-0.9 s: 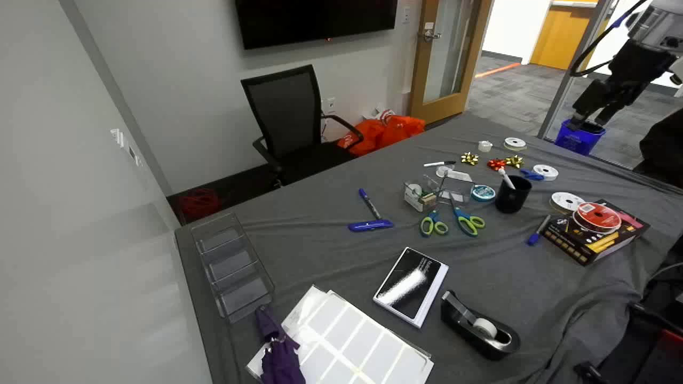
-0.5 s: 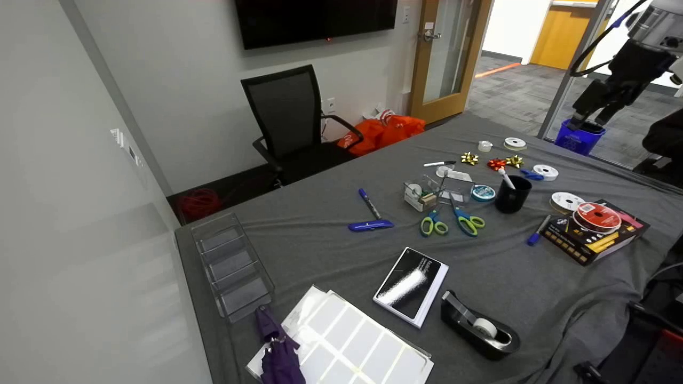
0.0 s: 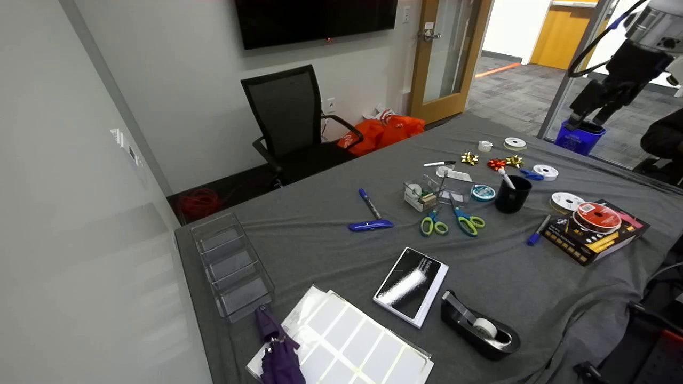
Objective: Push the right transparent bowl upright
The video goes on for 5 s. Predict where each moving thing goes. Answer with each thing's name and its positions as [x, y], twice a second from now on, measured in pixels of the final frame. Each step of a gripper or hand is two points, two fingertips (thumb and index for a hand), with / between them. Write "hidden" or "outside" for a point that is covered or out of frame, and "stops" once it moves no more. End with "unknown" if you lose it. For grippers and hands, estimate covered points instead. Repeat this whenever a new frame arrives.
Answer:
black robot gripper: [568, 127]/[592, 128] [524, 139]/[552, 134] [496, 144]/[521, 137] [479, 149]/[496, 141] [482, 152]/[487, 147] [481, 153]/[484, 150] [473, 170]/[476, 168] [465, 194]/[469, 192] [461, 192]/[464, 191] [464, 175]/[468, 176] [465, 171]/[468, 172]
human hand: outside [651, 151]/[663, 165] [648, 155]/[665, 168] [651, 158]/[669, 170] [666, 133]/[678, 144] [666, 96]/[677, 104] [661, 113]/[674, 120] [659, 119]/[673, 125] [658, 119]/[673, 126] [656, 123]/[669, 132] outside

